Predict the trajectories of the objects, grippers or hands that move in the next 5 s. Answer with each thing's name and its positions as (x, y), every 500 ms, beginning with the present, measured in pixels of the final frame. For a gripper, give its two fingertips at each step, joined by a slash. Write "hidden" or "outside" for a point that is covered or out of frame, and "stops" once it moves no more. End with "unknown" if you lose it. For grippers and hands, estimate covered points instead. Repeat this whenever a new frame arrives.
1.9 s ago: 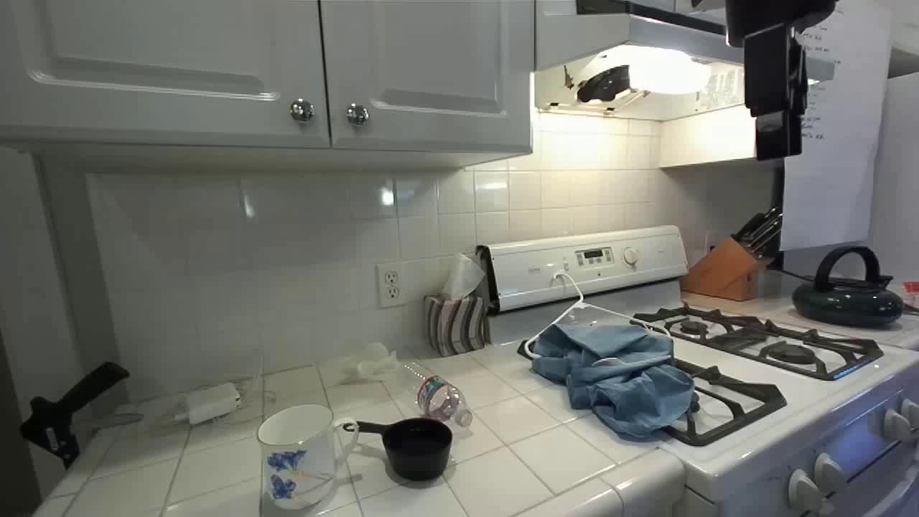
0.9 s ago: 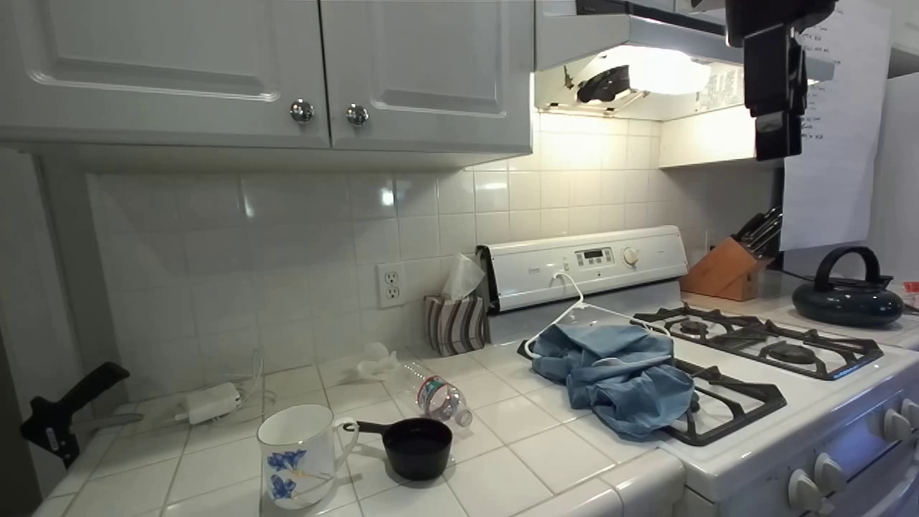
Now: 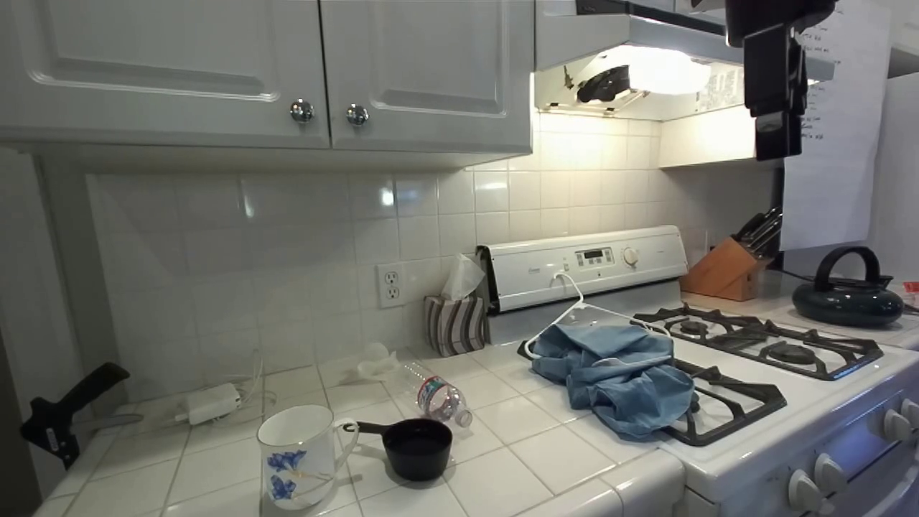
gripper: (787, 155)/(771, 159) (787, 155)/(771, 159) (787, 155)/(771, 159) (785, 155)/(764, 159) (675, 193)/(618, 198) (605, 263)/(549, 274) (580, 285)/(524, 299) (571, 324)/(518, 340) (519, 367)/(466, 386) (510, 394)/(457, 415) (509, 396)/(458, 419)

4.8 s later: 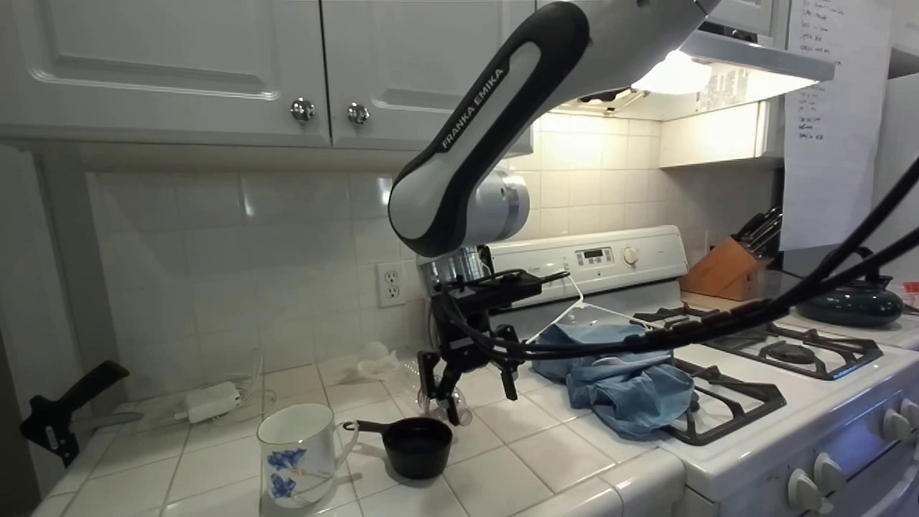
clear plastic water bottle: (435, 393) (435, 393) (435, 393) (435, 393) (435, 393) (435, 393) (436, 393) (437, 392) (442, 393) (449, 394) (454, 395)
gripper: (511, 398)/(459, 421) (501, 396)/(451, 417) (483, 403)/(434, 425) (472, 406)/(432, 424) (467, 414)/(430, 432) (461, 420)/(427, 440) (456, 423)/(431, 437) (453, 420)/(432, 431) (443, 423)/(433, 429) (434, 422)/(433, 422) (433, 420)/(432, 421)

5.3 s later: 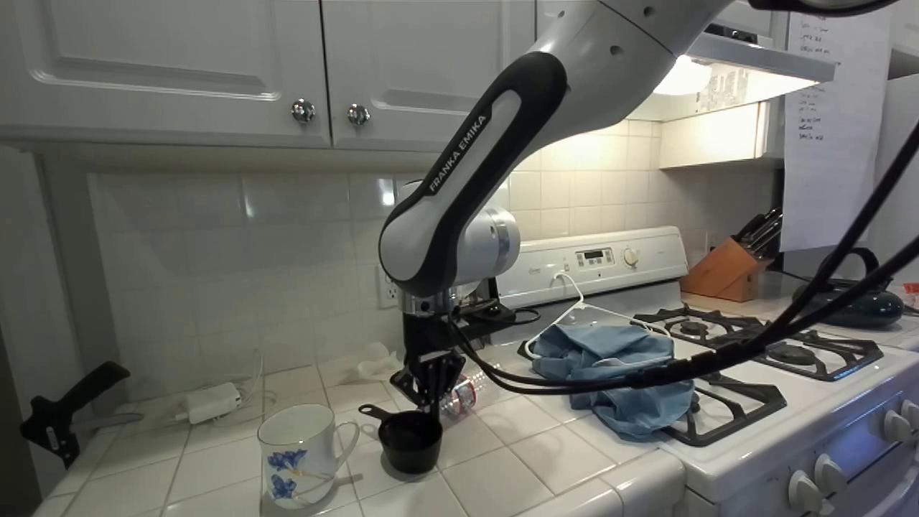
black measuring cup: (408, 439) (409, 441) (406, 438) (398, 430) (393, 425) (381, 414) (374, 404) (369, 394) (368, 392) (362, 386) (341, 376)
gripper: (433, 420)/(432, 421) (434, 421)/(433, 421) (432, 420)/(431, 420) (425, 412)/(424, 413) (421, 408)/(420, 408) (408, 396)/(407, 397) (404, 387)/(403, 387) (398, 374)/(397, 374) (398, 375)/(397, 375) (394, 370)/(393, 371) (371, 355)/(370, 356)

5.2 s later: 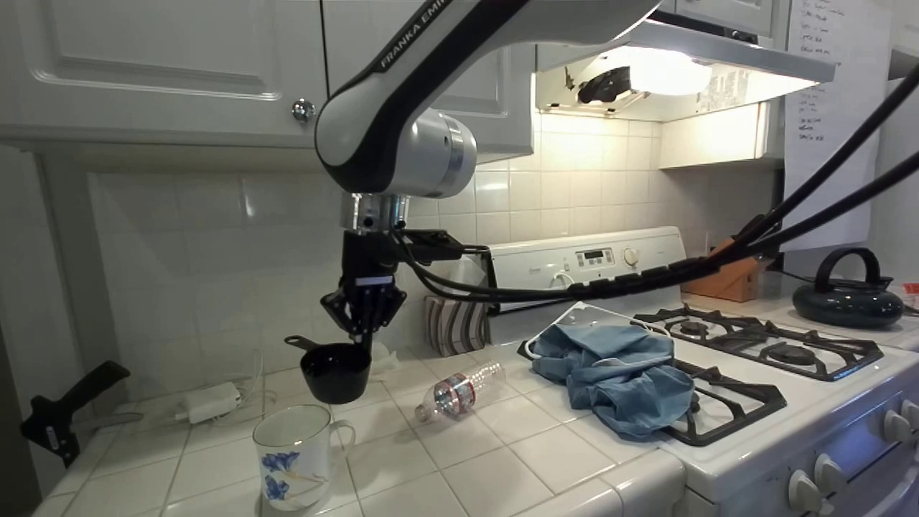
black measuring cup: (332, 372) (321, 369) (309, 368) (301, 369) (296, 370) (292, 371) (289, 372) stops
gripper: (364, 354)/(363, 355) (352, 351)/(351, 351) (339, 350)/(338, 350) (331, 349)/(330, 349) (328, 350)/(327, 351) (321, 350)/(320, 350) (318, 349)/(317, 350) (317, 347)/(316, 348) stops

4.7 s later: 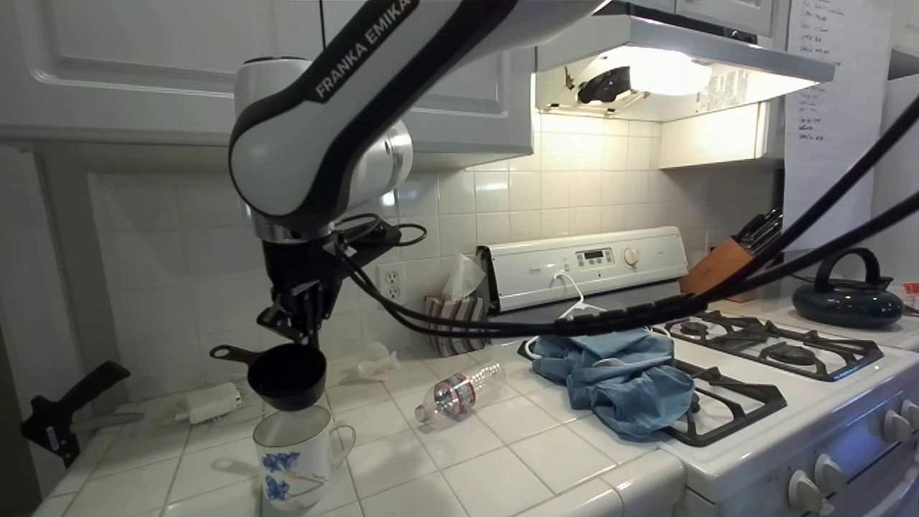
black measuring cup: (283, 375) (283, 376) (283, 376) (287, 371) (293, 366) (298, 361) (302, 354) stops
gripper: (311, 349)/(310, 350) (310, 350)/(309, 351) (309, 347)/(309, 348) (312, 343)/(311, 344) (318, 339)/(317, 340) (323, 333)/(322, 334) (324, 326)/(323, 327) (327, 319)/(326, 320) (325, 316)/(324, 317) stops

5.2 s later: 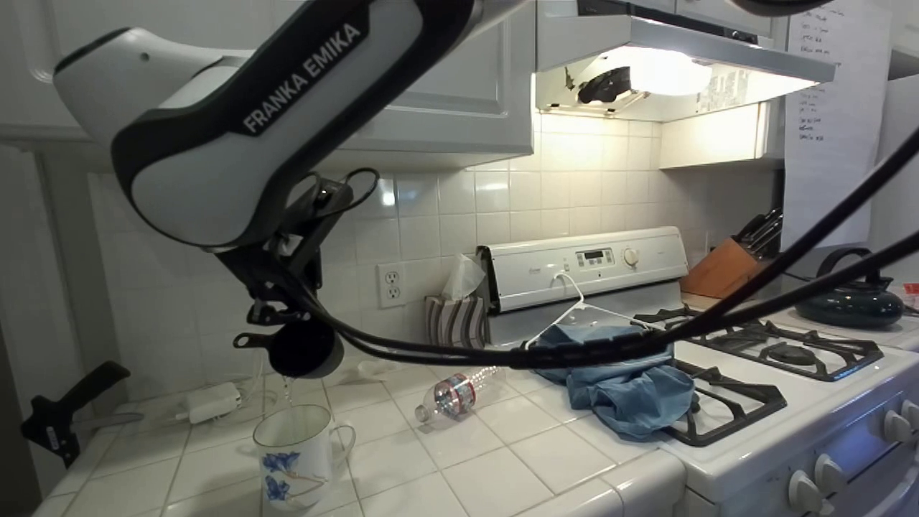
black measuring cup: (302, 348) (302, 346) (303, 349) (307, 347) (313, 348) (318, 348) (322, 350) (316, 354) (311, 356) (319, 356) (324, 356)

